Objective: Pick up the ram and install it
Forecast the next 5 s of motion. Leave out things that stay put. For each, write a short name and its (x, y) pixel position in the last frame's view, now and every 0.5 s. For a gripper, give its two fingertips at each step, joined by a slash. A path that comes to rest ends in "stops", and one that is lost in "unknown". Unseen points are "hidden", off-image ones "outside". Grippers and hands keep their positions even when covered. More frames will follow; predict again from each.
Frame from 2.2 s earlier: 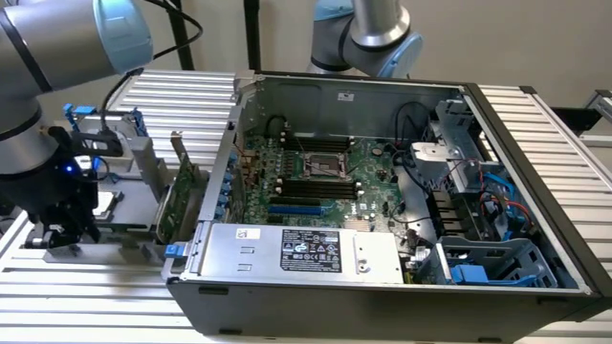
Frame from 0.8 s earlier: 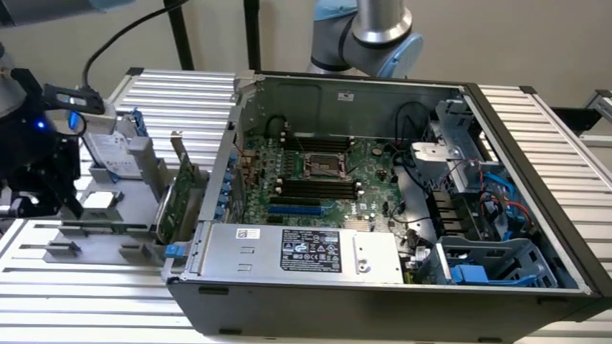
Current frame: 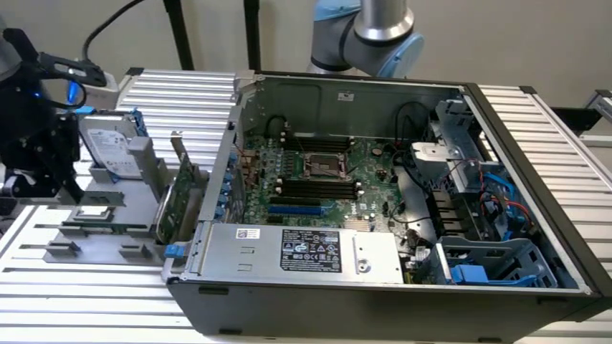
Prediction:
green RAM stick: (70, 198) (78, 190) (88, 183) (100, 174) (115, 166) (132, 160) (152, 158) (173, 157) (193, 157) (213, 156) (234, 155)
gripper: (74, 198)/(74, 198) (80, 189)/(80, 189) (93, 182)/(93, 182) (108, 174)/(108, 174) (123, 166)/(123, 166) (140, 159)/(140, 159) (160, 156)/(160, 156) (179, 155)/(179, 155) (199, 155)/(199, 155) (220, 155)/(220, 155) (239, 155)/(239, 155)

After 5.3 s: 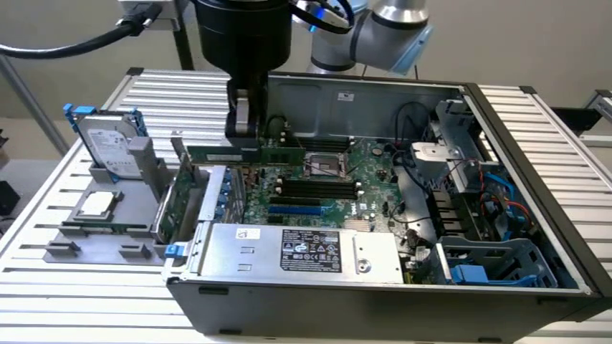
green RAM stick: (246, 155) (266, 155) (285, 154) (299, 152) (311, 150) (313, 144) (314, 139) (315, 134) (319, 134) stops
gripper: (251, 154)/(251, 154) (270, 154)/(270, 154) (289, 154)/(289, 154) (307, 155)/(307, 155) (315, 151)/(315, 151) (317, 145)/(317, 145) (318, 139)/(318, 139) (319, 135)/(319, 135) (323, 135)/(323, 135) stops

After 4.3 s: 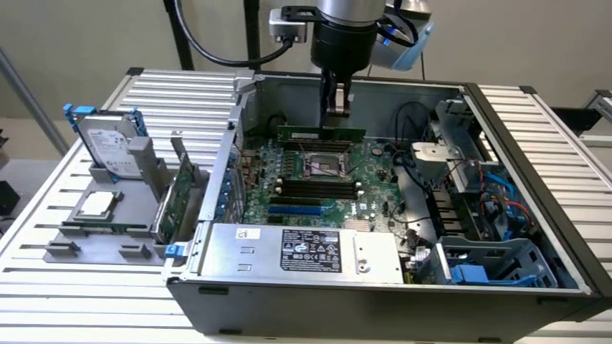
green RAM stick: (321, 135) (321, 135) (321, 135) (321, 135) (324, 138) (324, 142) (324, 147) (324, 151) (324, 155) (323, 159) (323, 163)
gripper: (325, 136)/(325, 136) (325, 136)/(325, 136) (325, 136)/(325, 136) (325, 136)/(325, 136) (326, 139)/(326, 139) (328, 144)/(328, 144) (327, 148)/(327, 148) (327, 152)/(327, 152) (326, 157)/(326, 157) (326, 161)/(326, 161) (325, 165)/(325, 165)

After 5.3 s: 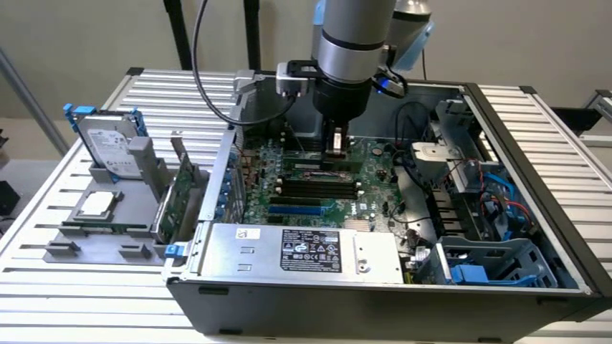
green RAM stick: (322, 165) (322, 170) (322, 174) (322, 178) (322, 180) (321, 181) stops
gripper: (325, 167)/(325, 167) (325, 172)/(325, 172) (325, 176)/(325, 176) (326, 179)/(326, 179) (326, 182)/(326, 182) (325, 184)/(325, 184) stops

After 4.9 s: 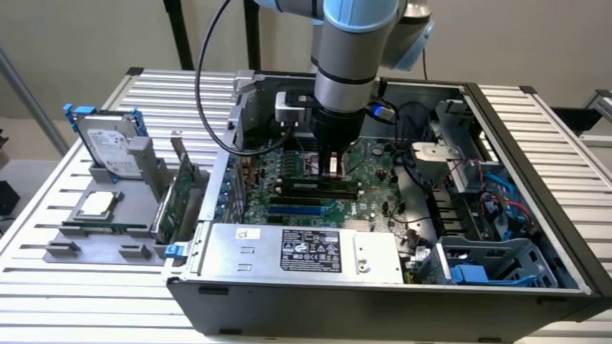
gripper: (323, 187)/(323, 187) (323, 187)/(323, 187) (323, 188)/(323, 188) (323, 188)/(323, 188) (323, 189)/(323, 189) (323, 189)/(323, 189) (323, 189)/(323, 189) (323, 190)/(323, 190) (323, 168)/(325, 203) (323, 164)/(325, 200) (324, 176)/(324, 184)

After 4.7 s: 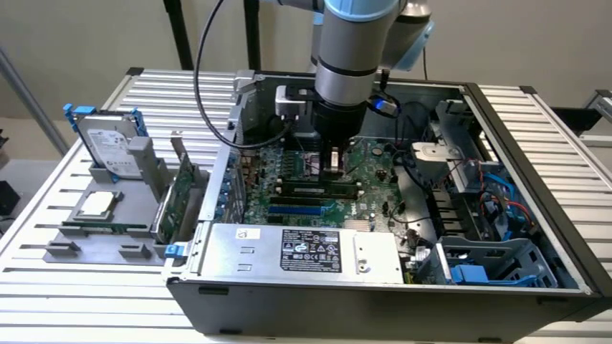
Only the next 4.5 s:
gripper: (323, 162)/(326, 197) (324, 181)/(324, 181) (324, 181)/(324, 181) (324, 181)/(324, 181) (324, 181)/(324, 181) (323, 183)/(323, 183) (322, 185)/(322, 185) (321, 188)/(321, 188) (322, 182)/(322, 182) (323, 178)/(323, 178)

